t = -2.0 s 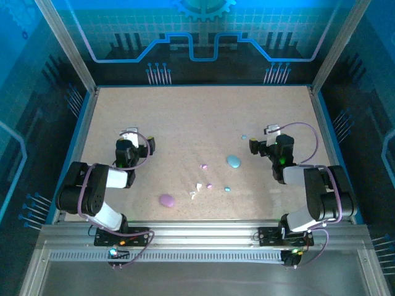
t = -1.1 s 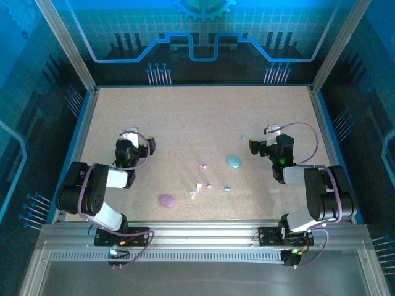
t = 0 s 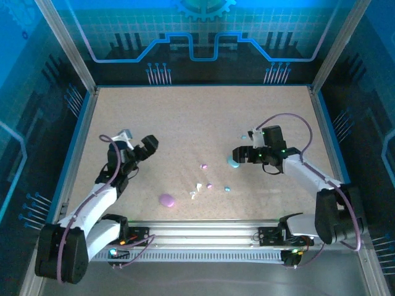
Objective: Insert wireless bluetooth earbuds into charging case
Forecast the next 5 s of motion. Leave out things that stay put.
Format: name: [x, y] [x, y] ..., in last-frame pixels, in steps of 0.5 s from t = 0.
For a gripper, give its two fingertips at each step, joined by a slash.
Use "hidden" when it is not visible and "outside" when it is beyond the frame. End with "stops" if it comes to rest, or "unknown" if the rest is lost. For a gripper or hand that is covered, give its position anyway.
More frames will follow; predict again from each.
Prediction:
light blue charging case: [233, 161] [233, 161] [233, 162] [230, 161] [224, 157] [219, 154] [218, 154] [215, 150] [215, 147] [217, 143] [217, 143]
robot's left gripper: [138, 147]/[154, 138] [162, 153]/[178, 148] [163, 153]/[178, 148] [164, 153]/[179, 149] [166, 154]/[179, 150] [182, 144]/[192, 144] [208, 152]/[217, 153] [212, 148]/[214, 148] [211, 142]/[213, 141] [213, 139]/[215, 138] [213, 138]/[215, 137]
robot's right gripper: [235, 152]/[250, 153] [229, 157]/[242, 156] [226, 163]/[237, 160] [228, 165]/[238, 161] [228, 163]/[235, 160] [219, 157]/[224, 150] [215, 156]/[219, 148] [215, 155]/[221, 144] [219, 151]/[226, 139] [218, 147]/[224, 137] [219, 145]/[223, 138]

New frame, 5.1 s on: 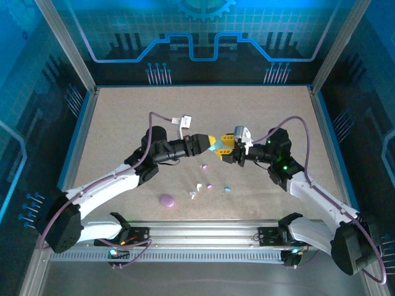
light blue charging case: [217, 144] [209, 149] stops
robot's left gripper: [209, 139]/[215, 138] [203, 143]/[208, 156] [205, 146]/[210, 157] [207, 148]/[210, 157] [208, 149]/[210, 157] [208, 148]/[210, 156] [209, 151]/[211, 159] [210, 150]/[213, 159] [212, 146]/[216, 159] stops
robot's right gripper: [217, 147]/[219, 139] [214, 151]/[213, 144] [212, 152]/[211, 146] [212, 154]/[211, 147] [212, 155]/[211, 148] [213, 152]/[213, 143] [214, 144]/[215, 136] [213, 141]/[213, 138] stops

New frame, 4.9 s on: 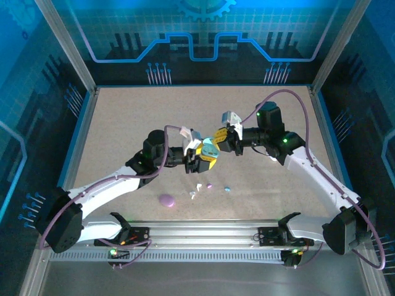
light blue charging case: [210, 148] [210, 149] [210, 148] [209, 147] [205, 144] [204, 135] [202, 126] [201, 121] stops
light blue earbud: hidden hidden hidden hidden [244, 137] [244, 137] [244, 137] [244, 137] [243, 139] [242, 143] [239, 145]
robot's left gripper: [212, 146]/[216, 158] [212, 148]/[216, 158] [213, 148]/[215, 157] [213, 148]/[215, 156] [206, 145]/[210, 151] [202, 134]/[207, 140] [203, 124]/[208, 130] [203, 122]/[208, 128] stops
robot's right gripper: [213, 139]/[213, 136] [212, 140]/[213, 137] [212, 140]/[213, 137] [212, 142]/[214, 134] [246, 114]/[257, 113] [250, 134]/[257, 137] [245, 124]/[252, 128] [241, 130]/[248, 132] [242, 133]/[247, 134] [237, 142]/[243, 142] [231, 140]/[237, 141]

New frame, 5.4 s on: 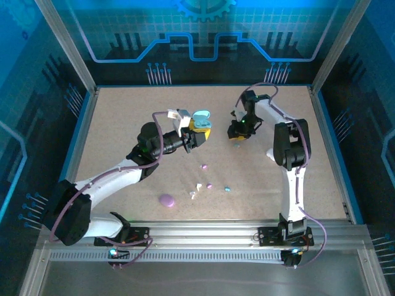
light blue earbud: [237, 146] [237, 149] [237, 152] [237, 153] [236, 153] [235, 153] [233, 153] [230, 153] stops
robot's right gripper: [231, 138]/[237, 139] [232, 144]/[238, 144] [233, 148]/[238, 148] [233, 155]/[239, 156] [235, 149]/[242, 150] [233, 150]/[239, 151] [230, 150]/[236, 151] [227, 149]/[233, 150] [227, 147]/[234, 149] [224, 148]/[230, 149] [223, 147]/[228, 148]

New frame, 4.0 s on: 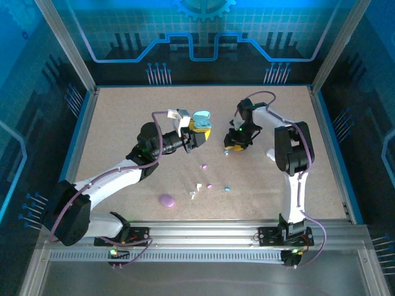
light blue charging case: [202, 120] [202, 120] [201, 120] [201, 120] [200, 120] [200, 121] [189, 116] [188, 116] [193, 119] [196, 120] [199, 122]
light blue earbud: [226, 152] [226, 152] [226, 152] [227, 152] [227, 153] [227, 153] [218, 137] [211, 124] [208, 120] [209, 121] [207, 124]
robot's left gripper: [204, 122]/[209, 128] [204, 122]/[209, 128] [203, 123]/[208, 129] [203, 122]/[208, 128] [202, 121]/[207, 127] [202, 122]/[207, 128] [184, 115]/[190, 119] [187, 117]/[193, 121] [196, 120]/[201, 126] [198, 121]/[203, 128] [201, 122]/[206, 129]
robot's right gripper: [227, 148]/[234, 149] [224, 148]/[230, 150] [223, 147]/[228, 148] [222, 148]/[227, 148] [224, 150]/[228, 150] [224, 150]/[227, 150] [214, 123]/[216, 125] [209, 117]/[209, 119] [206, 115]/[206, 117] [207, 115]/[208, 117] [205, 118]/[206, 119]

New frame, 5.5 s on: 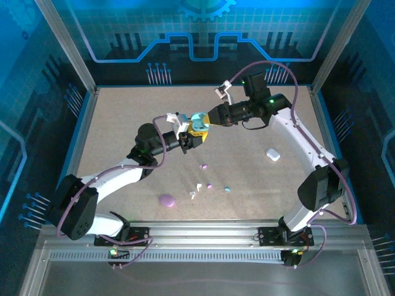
light blue charging case: [200, 122] [200, 123] [200, 123] [199, 122] [197, 121] [194, 121] stops
light blue earbud: [206, 125] [206, 127] [205, 127] [204, 127] [201, 125] [199, 125] stops
light blue earbud: [227, 189] [227, 189] [227, 189] [227, 189] [227, 189] [227, 189] [227, 188] [226, 187] [226, 185] [224, 183] [221, 180]
robot's left gripper: [202, 122]/[207, 129] [203, 123]/[208, 130] [204, 123]/[208, 130] [203, 122]/[208, 129] [202, 120]/[207, 127] [196, 121]/[202, 128] stops
robot's right gripper: [205, 120]/[206, 120] [204, 121]/[207, 121] [204, 121]/[208, 121] [205, 120]/[211, 120] [222, 118]/[228, 118] [226, 176]/[233, 177] [223, 187]/[230, 188] [221, 190]/[228, 191] [221, 186]/[228, 187] [220, 180]/[228, 181] [218, 176]/[226, 177]

